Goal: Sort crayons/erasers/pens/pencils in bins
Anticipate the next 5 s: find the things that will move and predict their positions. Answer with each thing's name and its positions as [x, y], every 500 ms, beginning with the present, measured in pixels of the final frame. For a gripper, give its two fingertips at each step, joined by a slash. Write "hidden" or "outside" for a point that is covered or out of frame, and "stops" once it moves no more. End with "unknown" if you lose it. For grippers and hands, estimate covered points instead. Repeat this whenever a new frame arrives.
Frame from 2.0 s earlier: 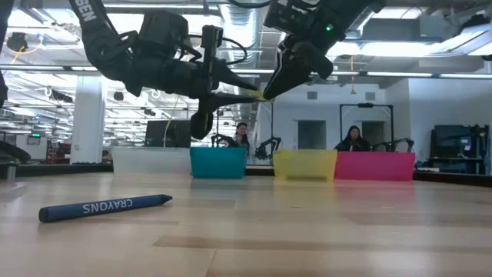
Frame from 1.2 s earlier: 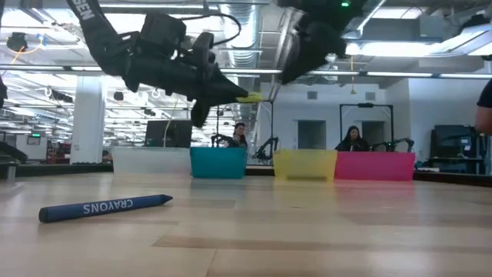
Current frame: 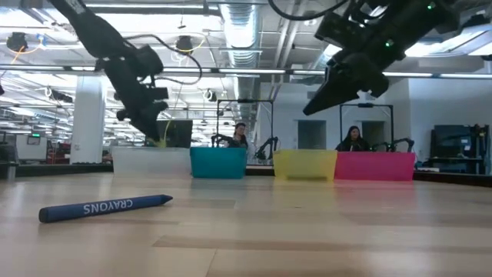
yellow eraser: [160, 143] [158, 156] [158, 159] [148, 167] [138, 174] stops
blue crayon: [104, 207] [104, 207] [104, 207] [104, 207] [104, 207] [104, 207] [104, 207] [104, 207] [106, 203] [109, 199] [113, 196]
robot's left gripper: [156, 140]/[156, 140] [158, 147]/[159, 148] [156, 147]/[160, 147] [156, 136]/[160, 137] [156, 136]/[160, 138] [164, 106]/[164, 106] [152, 121]/[152, 121] [131, 165]/[133, 164] [93, 210]/[102, 213] [93, 174]/[89, 178] [91, 186]/[76, 198]
robot's right gripper: [307, 111]/[307, 111] [298, 108]/[298, 108] [300, 105]/[300, 105] [301, 107]/[300, 107] [302, 109]/[301, 109] [321, 107]/[321, 107] [327, 106]/[327, 106] [344, 104]/[344, 104] [353, 100]/[353, 100] stops

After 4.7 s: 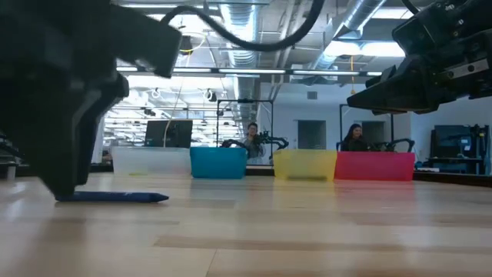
blue crayon: [111, 197] [114, 196] [117, 195] [122, 189] [151, 191] [196, 198] [215, 197] [213, 197] [210, 196] [198, 192] [163, 202]
robot's left gripper: [77, 182]/[64, 190] [97, 183]/[82, 195] [85, 203]/[70, 214] [71, 212]/[70, 213] [107, 196]/[106, 197] [176, 196]/[176, 196] [178, 205]/[177, 206] [159, 212]/[159, 212] [155, 201]/[155, 201] [170, 191]/[170, 191] [214, 83]/[214, 82]
robot's right gripper: [353, 100]/[353, 100] [353, 100]/[353, 100] [353, 100]/[353, 100] [354, 100]/[353, 100] [354, 107]/[354, 107] [352, 117]/[349, 120] [339, 134]/[334, 136] [338, 134]/[334, 136] [339, 135]/[335, 137] [344, 120]/[339, 124] [327, 77]/[314, 99]

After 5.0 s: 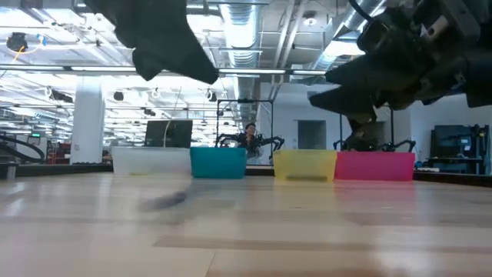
blue crayon: [163, 202] [112, 216] [61, 230] [135, 252] [270, 266] [381, 268] [389, 269] [393, 269] [378, 269] [306, 264] [244, 233]
robot's left gripper: [214, 83]/[214, 82] [171, 169]/[171, 169] [66, 171]/[47, 167] [58, 229]/[6, 247] [76, 193]/[48, 203] [56, 227]/[56, 227] [124, 205]/[124, 205] [150, 181]/[150, 181] [153, 182]/[153, 182] [149, 180]/[149, 180] [151, 134]/[137, 113]
robot's right gripper: [327, 77]/[314, 99] [319, 122]/[308, 131] [319, 127]/[310, 133] [323, 127]/[313, 133] [335, 131]/[322, 136] [412, 115]/[374, 121] outside/[430, 130] outside/[361, 251] outside/[349, 272] outside/[339, 267] [303, 219]/[292, 214]

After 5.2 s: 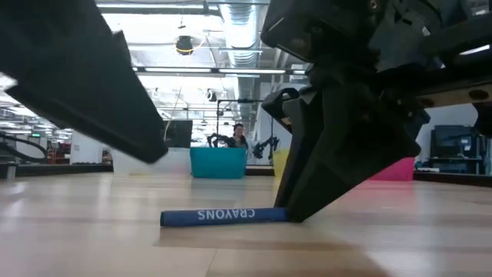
blue crayon: [235, 216] [235, 216] [236, 216] [238, 216] [238, 215] [237, 215] [242, 206] [250, 198] [258, 190] [266, 182] [271, 180]
robot's left gripper: [164, 152]/[156, 133] [178, 185]/[178, 184] [190, 194]/[191, 195] [183, 236]/[183, 244] [162, 259]/[161, 260] [182, 229]/[182, 229] [196, 216]/[196, 216] [203, 209]/[203, 209] [216, 199]/[216, 199] [224, 193]/[224, 193] [232, 191]/[232, 191]
robot's right gripper: [293, 214]/[283, 209] [274, 199]/[266, 195] [270, 193]/[262, 189] [288, 194]/[278, 190] [374, 142]/[361, 142] [414, 166]/[398, 169] [401, 198]/[364, 209] [345, 211]/[313, 207] [322, 204]/[288, 195] [315, 197]/[296, 193] [307, 186]/[289, 186]

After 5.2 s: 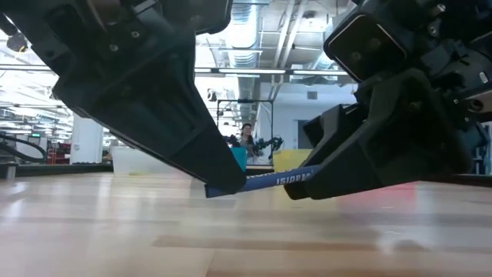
blue crayon: [273, 179] [272, 180] [265, 189] [275, 153] [285, 127] [297, 144] [301, 162] [304, 177] stops
robot's left gripper: [237, 188]/[237, 188] [242, 184]/[242, 184] [243, 110]/[249, 96] [224, 104]/[223, 99] [190, 66]/[190, 65] [188, 108]/[188, 108] [196, 118]/[196, 118] [191, 126]/[191, 126] [140, 105]/[140, 105] [10, 100]/[10, 100] outside
robot's right gripper: [311, 189]/[292, 189] [305, 188]/[300, 189] [292, 198]/[288, 198] [290, 155]/[289, 156] [293, 121]/[294, 122] [304, 141]/[305, 141] [299, 158]/[300, 159] [302, 142]/[305, 143] [311, 126]/[311, 126] [312, 105]/[312, 105] [312, 113]/[312, 113]

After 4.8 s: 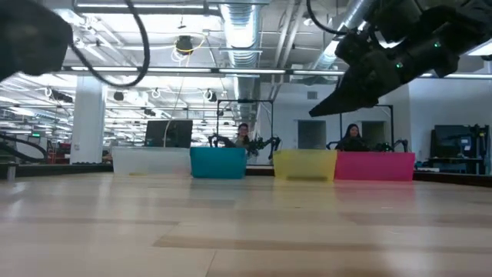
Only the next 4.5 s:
orange pencil: hidden hidden hidden hidden [51, 157] [84, 169] [118, 182] [143, 191] [138, 191] [133, 190]
robot's left gripper: outside outside outside outside [99, 144]/[99, 143] [165, 95]/[165, 95] [163, 156]/[166, 154] [174, 182]/[187, 182] [180, 179]/[193, 178] [162, 195]/[170, 198]

